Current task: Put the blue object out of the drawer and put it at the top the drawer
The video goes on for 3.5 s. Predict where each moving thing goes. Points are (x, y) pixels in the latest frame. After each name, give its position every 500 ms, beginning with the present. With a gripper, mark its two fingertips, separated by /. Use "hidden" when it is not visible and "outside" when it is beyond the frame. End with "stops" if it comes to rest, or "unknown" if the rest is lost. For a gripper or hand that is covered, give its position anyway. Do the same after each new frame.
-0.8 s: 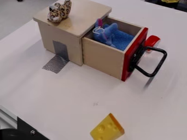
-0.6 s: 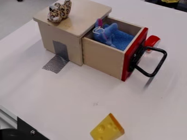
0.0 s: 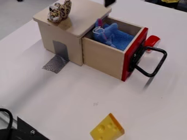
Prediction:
blue plush toy: (105, 34) (105, 34) (105, 34) (105, 34) hidden hidden hidden (79, 4)
black robot gripper: (92, 0)/(109, 6) (102, 14)/(119, 22) (106, 23)/(122, 32) (108, 29)/(118, 35) outside outside outside outside

